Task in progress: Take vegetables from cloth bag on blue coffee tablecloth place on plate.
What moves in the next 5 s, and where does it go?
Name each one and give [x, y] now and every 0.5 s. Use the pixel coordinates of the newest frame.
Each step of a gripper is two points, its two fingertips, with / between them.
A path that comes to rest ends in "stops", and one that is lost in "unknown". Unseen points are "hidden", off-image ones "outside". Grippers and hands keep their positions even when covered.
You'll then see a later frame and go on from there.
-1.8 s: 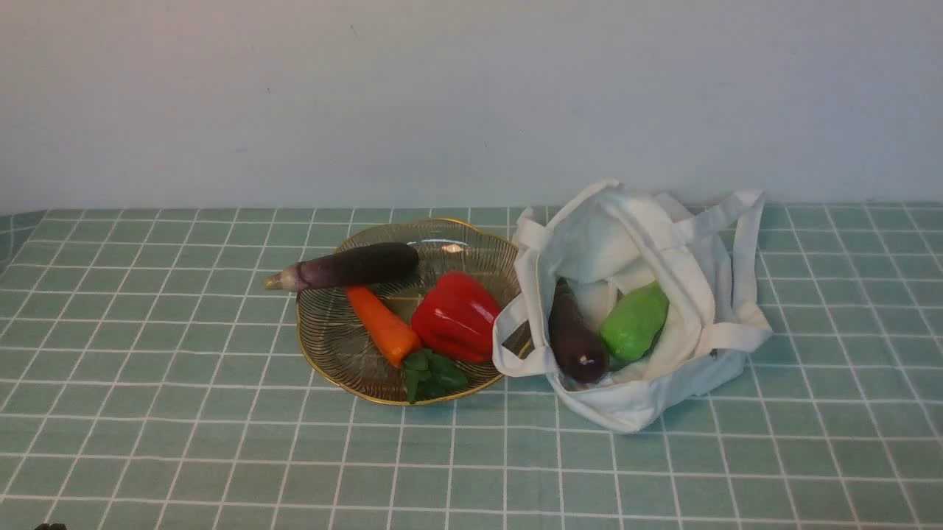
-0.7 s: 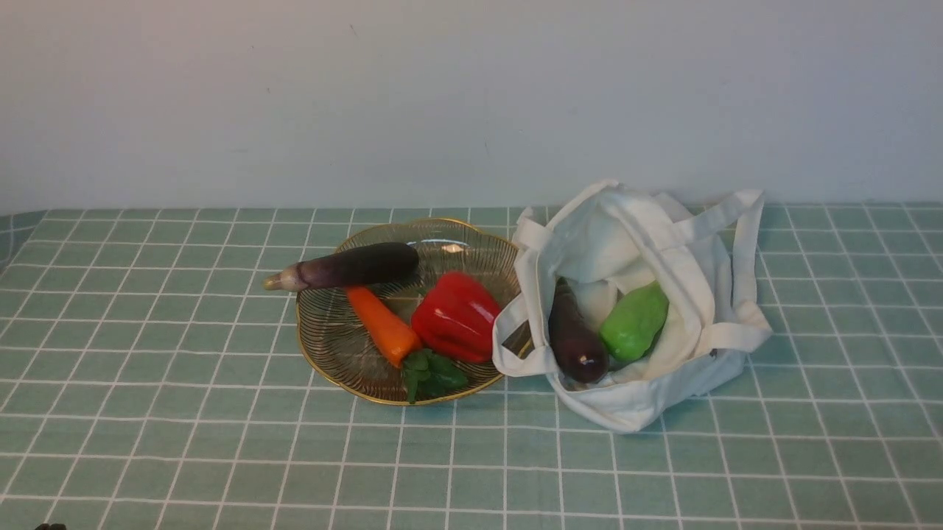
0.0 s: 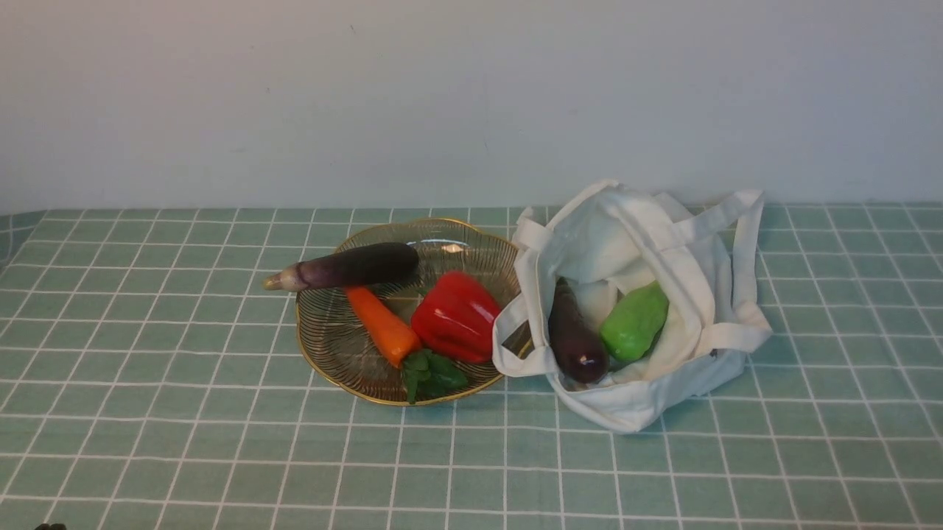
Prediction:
green pepper: [635, 321] [635, 321] [635, 321] [635, 321] [635, 321] [635, 321] [635, 319] [638, 321] [588, 299] [503, 260] [405, 219]
robot's right gripper: outside outside outside [790, 398]/[799, 401] [594, 311]/[648, 331] [619, 304]/[681, 326] [611, 319]/[672, 343] [605, 325]/[666, 347] [618, 339]/[660, 350] [583, 281]/[626, 294] [386, 262]/[432, 271]

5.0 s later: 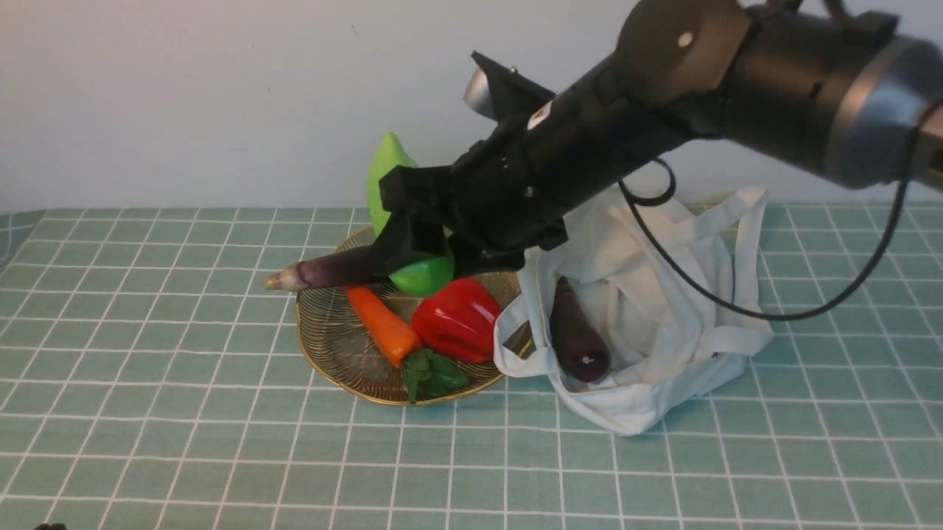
green pepper: [405, 219] [417, 250] [427, 275] stops
robot's right gripper: [386, 262]/[432, 271] [380, 253]/[425, 272] [363, 250]/[426, 278] [504, 42]/[525, 48] outside outside outside outside outside outside outside

